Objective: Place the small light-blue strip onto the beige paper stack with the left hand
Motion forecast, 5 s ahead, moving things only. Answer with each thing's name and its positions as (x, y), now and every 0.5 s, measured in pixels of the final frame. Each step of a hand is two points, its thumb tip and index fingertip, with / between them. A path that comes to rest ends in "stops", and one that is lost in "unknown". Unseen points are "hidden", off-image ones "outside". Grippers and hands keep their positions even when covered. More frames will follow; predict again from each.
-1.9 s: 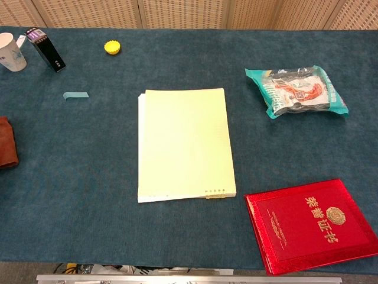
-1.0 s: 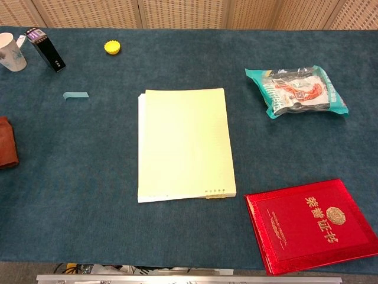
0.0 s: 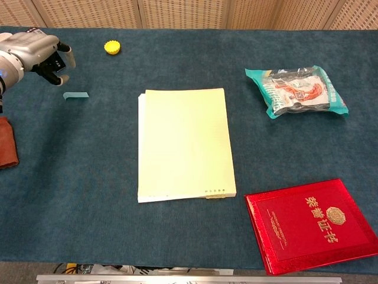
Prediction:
small light-blue strip: (76, 95) (76, 95) (76, 95) (76, 95) (76, 95) (76, 95) (76, 94) (80, 89) (105, 102) (144, 121) (167, 134)
left robot hand: (68, 77)/(74, 66) (73, 89)/(76, 78) (76, 95)/(77, 87) (79, 97)/(78, 90) (81, 97)/(80, 92) (80, 96)/(79, 92) (80, 95)/(77, 92) (83, 90)/(81, 88) (108, 101)/(106, 98) (148, 120)/(145, 117) (170, 133)/(168, 130)

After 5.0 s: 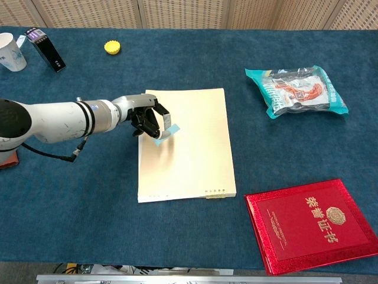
small light-blue strip: (167, 134) (175, 134) (175, 132) (173, 132) (173, 132) (173, 132) (173, 132) (172, 131) (164, 132) (165, 132) (170, 132)
left robot hand: (170, 133)/(168, 130) (178, 133)/(176, 129) (171, 130)/(176, 126) (160, 121)/(167, 117) (155, 115)/(169, 125) (155, 119)/(169, 130) (153, 125)/(167, 134) (151, 130)/(165, 141) (148, 134)/(162, 145) (150, 133)/(164, 143) (153, 131)/(167, 141)

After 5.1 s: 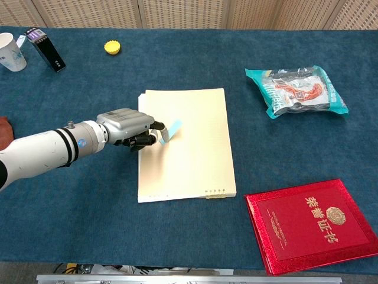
left robot hand: (154, 130)/(167, 141) (155, 130)/(167, 141) (155, 128)/(167, 140) (149, 130)/(162, 140) (146, 132)/(159, 142) (147, 134)/(160, 144) (149, 134)/(162, 144) (151, 129)/(164, 140) (151, 130)/(164, 141) (145, 127)/(159, 138) (123, 106)/(138, 113)

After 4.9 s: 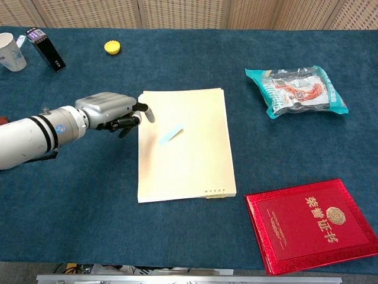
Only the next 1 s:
left robot hand: (137, 112)/(153, 122) (67, 83)/(77, 76) outside

